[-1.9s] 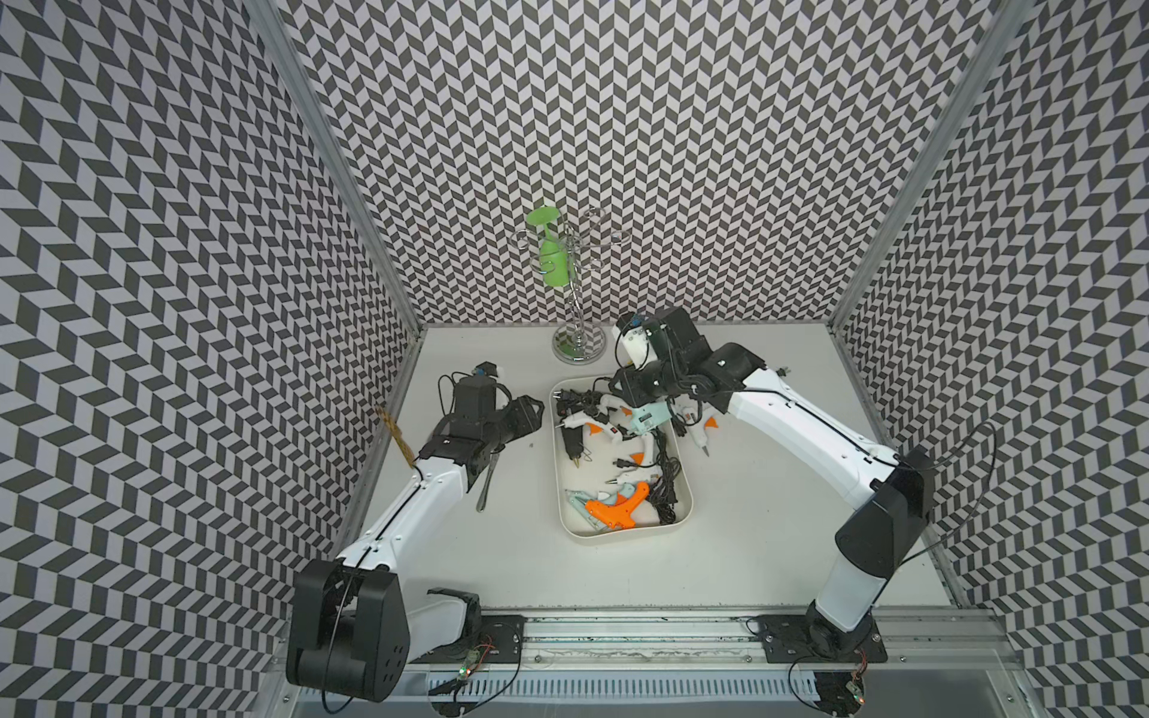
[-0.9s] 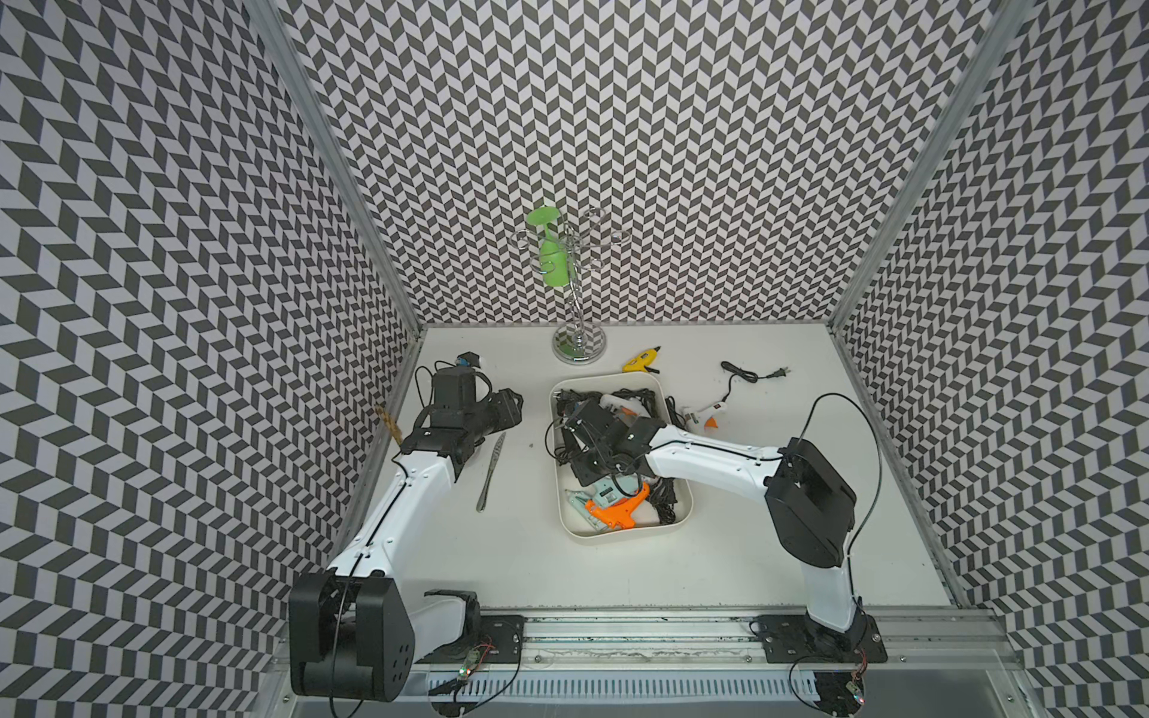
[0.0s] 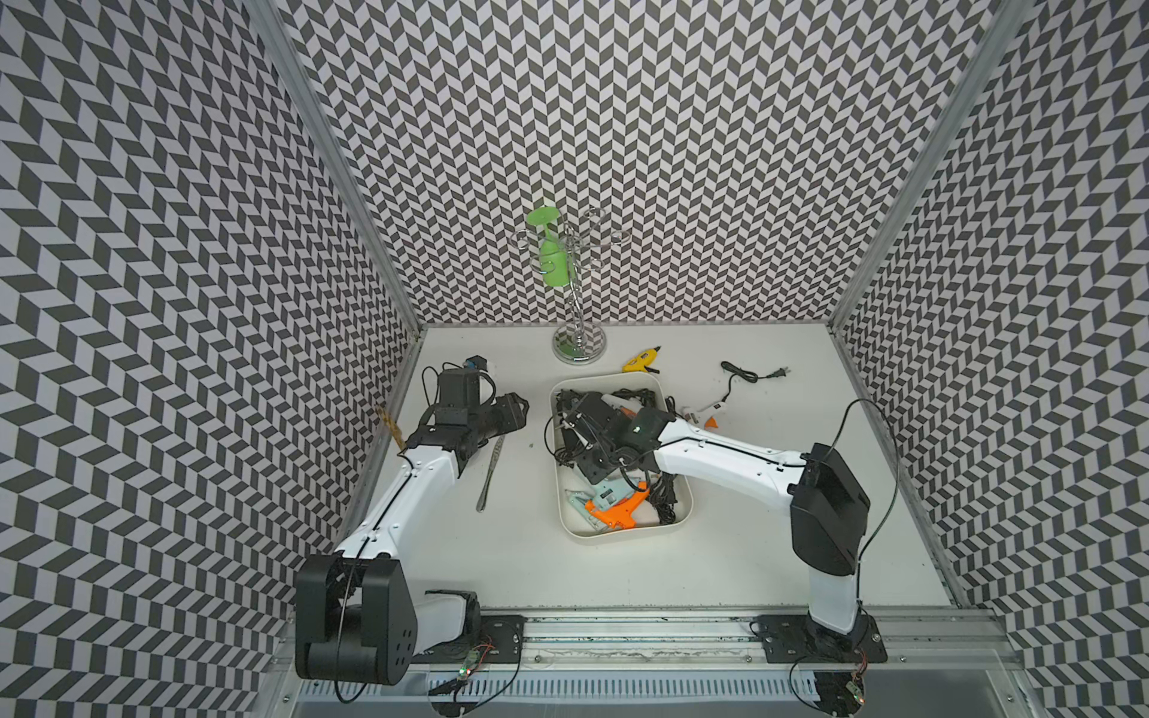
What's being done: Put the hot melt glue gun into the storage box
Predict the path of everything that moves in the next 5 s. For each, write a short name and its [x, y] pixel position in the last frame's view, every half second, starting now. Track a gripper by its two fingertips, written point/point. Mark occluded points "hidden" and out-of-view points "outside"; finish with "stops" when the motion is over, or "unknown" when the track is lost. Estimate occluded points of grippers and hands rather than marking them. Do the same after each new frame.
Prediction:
white glue gun with orange trigger: [702, 427] [702, 427] [702, 427] hidden hidden hidden [702, 415] [705, 413] [707, 411] [707, 411] [712, 393]
robot's left gripper: [506, 411]/[527, 405] [506, 410]/[527, 404] [528, 406]/[551, 403] [536, 412]/[559, 410] [536, 412]/[559, 411] [535, 412]/[558, 411] [535, 413]/[558, 411] [535, 413]/[558, 411] [535, 418]/[558, 416] stops
robot's right gripper: [583, 463]/[598, 452] [592, 480]/[605, 469] [649, 389]/[683, 377] [721, 410]/[757, 391] [718, 431]/[753, 410] [692, 444]/[729, 426] [703, 420]/[742, 413] [711, 422]/[750, 417] [726, 430]/[758, 422] [723, 423]/[748, 414] [725, 422]/[735, 419]

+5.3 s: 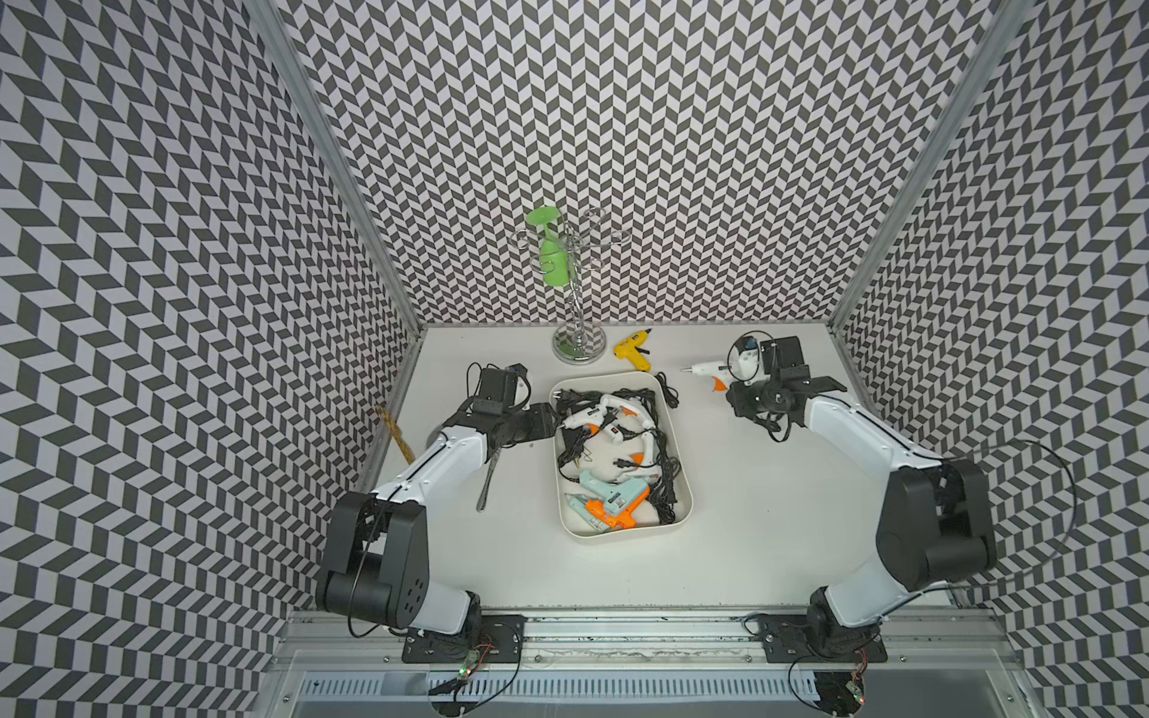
mint green glue gun: [614, 492] [614, 492] [614, 492] [614, 492] [614, 492] [614, 495] [614, 495] [608, 498] [590, 506] [582, 508] [583, 498]
white glue gun with orange trigger: [716, 375] [659, 330] [609, 340] [596, 392] [590, 426] [588, 427] [587, 426] [583, 428] [569, 433] [562, 434] [568, 424]
yellow glue gun: [632, 350] [632, 350] [632, 350] [632, 350] [632, 350] [632, 350] [632, 350] [632, 350] [632, 350] [632, 349] [662, 373]
white storage box: [619, 456] [619, 456] [619, 456] [619, 456] [619, 456] [618, 455] [618, 454] [610, 458] [593, 464] [584, 467] [586, 457]
robot's left gripper: [538, 424]/[560, 420] [539, 422]/[561, 417] [539, 425]/[562, 420] [538, 430]/[560, 426] [536, 430]/[559, 426] [532, 429]/[556, 425] [533, 433]/[557, 430] [551, 451]/[558, 450] [531, 458]/[533, 457] [523, 460]/[524, 460] [531, 448]/[532, 448]
robot's right gripper: [727, 397]/[738, 395] [671, 356]/[683, 352] [611, 347]/[621, 341] [613, 422]/[624, 417] [622, 476]/[631, 470] [611, 477]/[630, 464] [612, 425]/[635, 411] [683, 371]/[709, 367] [661, 392]/[688, 386] [661, 399]/[683, 393] [690, 433]/[707, 430]

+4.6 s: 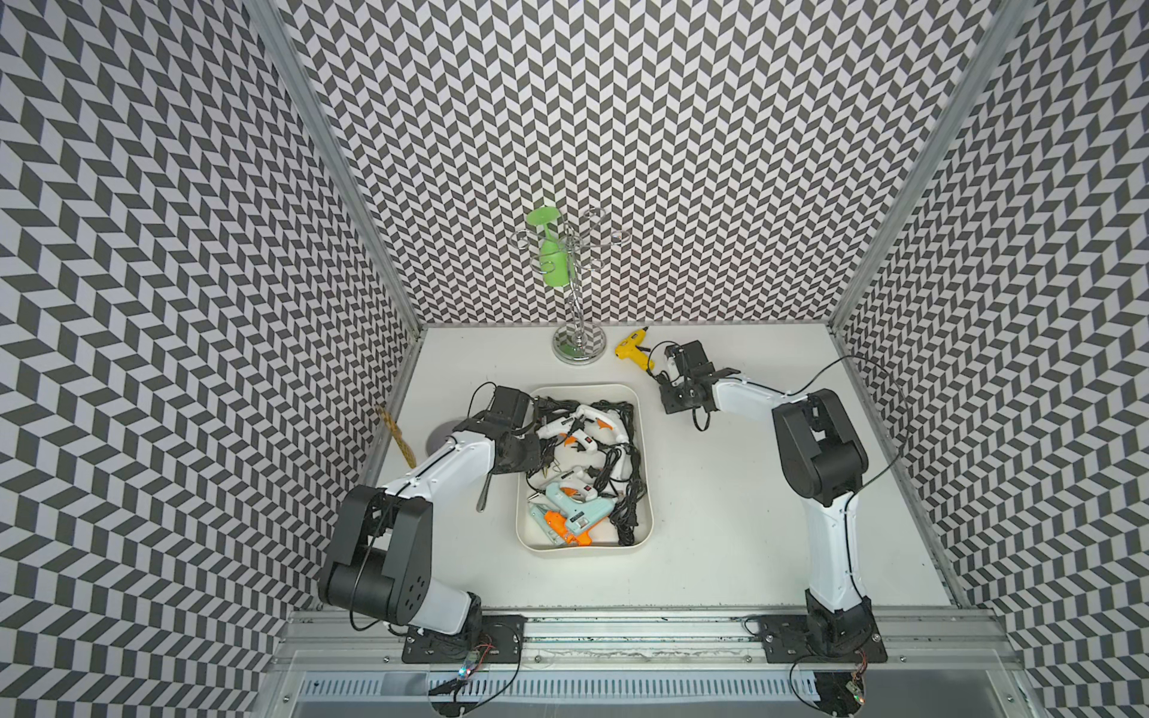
mint green glue gun: [582, 508] [583, 495] [594, 486] [594, 486] [594, 486] [594, 486] [594, 486] [594, 486] [599, 494] [605, 504] [607, 507]
white glue gun with orange trigger: [562, 434] [569, 422] [580, 415] [580, 415] [580, 415] [580, 415] [580, 415] [580, 415] [581, 418] stops
yellow glue gun: [632, 348] [670, 379] [677, 388] [677, 388] [678, 389] [666, 393] [620, 383] [585, 399] [585, 425] [587, 435] [585, 440]
white storage box: [583, 467] [587, 454] [598, 447] [598, 447] [598, 447] [598, 447] [598, 447] [598, 447] [602, 450] [608, 458] [609, 460]
robot's left gripper: [523, 459]/[524, 459] [534, 444]/[535, 444] [542, 430]/[552, 429] [531, 402]/[553, 400] [537, 401]/[559, 398] [571, 392]/[592, 388] [572, 390]/[593, 383] [496, 379]/[522, 369] [497, 398]/[523, 389] [502, 401]/[527, 392] [509, 410]/[534, 403]
robot's right gripper: [665, 399]/[683, 395] [694, 443]/[711, 440] [683, 407]/[711, 400] [675, 419]/[699, 412] [675, 410]/[687, 406] [690, 410]/[704, 406] [629, 410]/[642, 402] [593, 422]/[604, 412] [604, 451]/[611, 438] [609, 470]/[617, 451] [592, 444]/[603, 421]

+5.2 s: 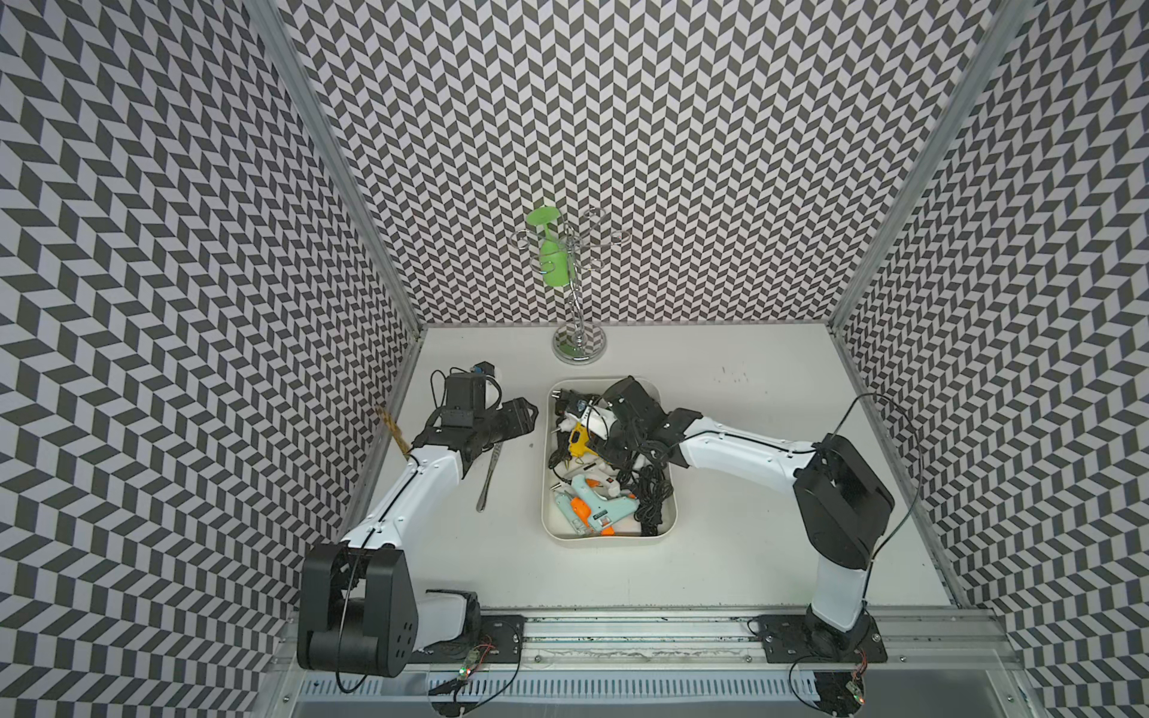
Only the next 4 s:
robot's left gripper: [514, 418]/[538, 411] [529, 424]/[553, 418] [529, 422]/[553, 417] [528, 420]/[552, 415] [518, 404]/[546, 399] [476, 398]/[520, 395] [463, 415]/[508, 413] stops
robot's right gripper: [586, 445]/[597, 426] [583, 451]/[586, 446] [598, 431]/[611, 416] [599, 515]/[602, 504] [601, 477]/[617, 448] [757, 392]/[804, 395] [749, 404]/[794, 403] stops

